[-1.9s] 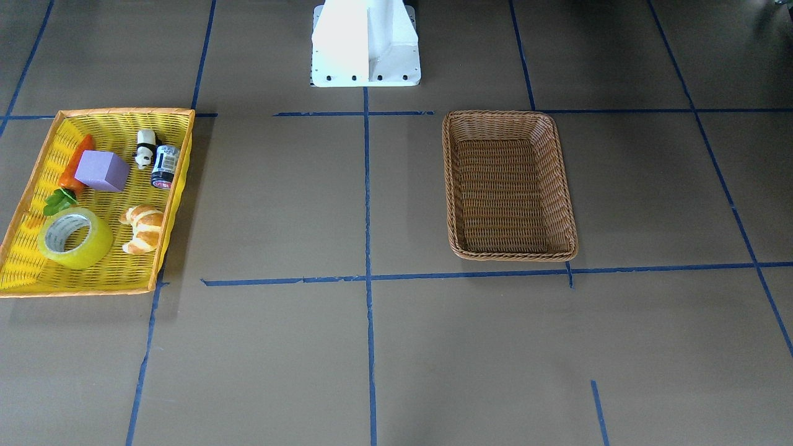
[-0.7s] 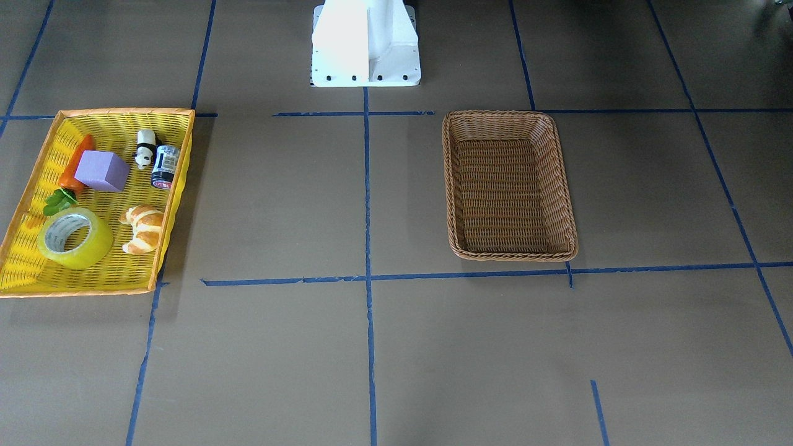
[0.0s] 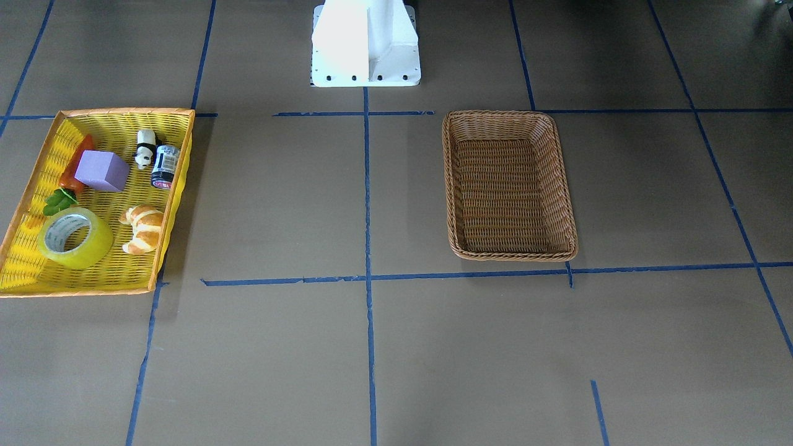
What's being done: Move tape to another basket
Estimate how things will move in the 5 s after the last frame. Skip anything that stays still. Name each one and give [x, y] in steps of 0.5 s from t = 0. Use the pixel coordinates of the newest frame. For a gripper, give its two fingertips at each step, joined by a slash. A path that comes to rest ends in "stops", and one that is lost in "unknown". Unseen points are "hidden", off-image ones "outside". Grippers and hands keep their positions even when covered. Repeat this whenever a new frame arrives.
yellow tape roll: [76, 238] [76, 238] [76, 238] [74, 238] [63, 241] [51, 243] [54, 245] [89, 245] [125, 245] [176, 200] [220, 151]
robot's left gripper: outside outside outside outside outside outside outside outside [774, 187]/[729, 173] [681, 185]/[646, 170] [586, 133]/[565, 106]
robot's right gripper: outside [43, 235]/outside [63, 235]/[13, 255] [76, 235]/[29, 254] [79, 237]/[46, 252] [58, 246]/[48, 250] [26, 258]/[15, 261] [63, 266]/[52, 268] [125, 249]/[115, 251] [177, 224]/[170, 227] [218, 171]/[213, 177]

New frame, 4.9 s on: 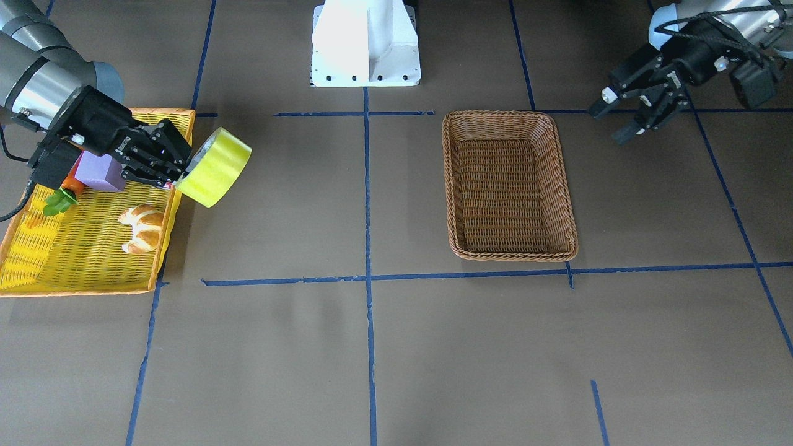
yellow tape roll: [213, 167] [239, 110] [264, 54] [288, 5] [303, 2] [316, 0] hidden hidden hidden hidden hidden
robot's left gripper: [621, 150]/[599, 127] [485, 79]/[470, 41] outside outside outside outside outside outside outside outside outside
robot's right gripper: [207, 189]/[202, 194] [240, 124]/[237, 132] [271, 67]/[269, 77] [298, 12]/[297, 24] outside/[320, 9] outside outside outside outside outside outside/[336, 10]

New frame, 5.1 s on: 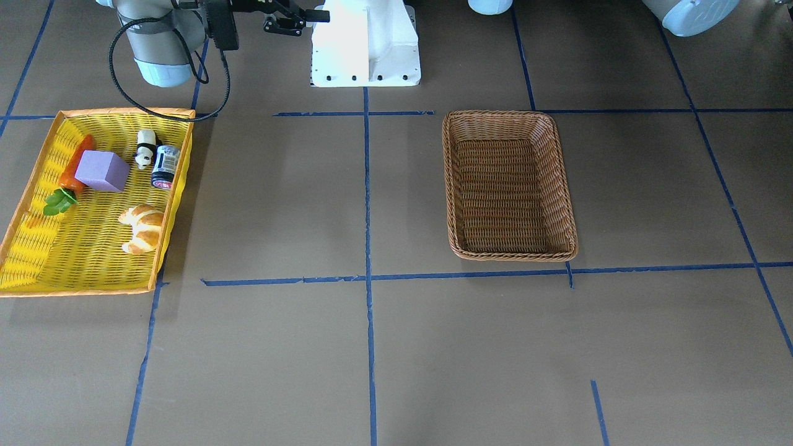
yellow tape roll: hidden hidden [374, 1] [401, 36] [439, 84] [477, 133] [505, 168] [507, 189] [503, 196] stops
robot's left gripper: outside outside outside [369, 22]/[367, 13] [410, 110]/[403, 106] [462, 156]/[452, 154] [487, 185]/[478, 185] [494, 194]/[478, 194] [531, 187]/[486, 180] [652, 191]/[601, 177] outside/[773, 158]
robot's right gripper: outside/[332, 15] outside/[321, 21] outside/[281, 45] [218, 58]/[201, 92] [165, 122]/[137, 140] [128, 186]/[83, 197] [41, 195]/outside outside outside outside outside

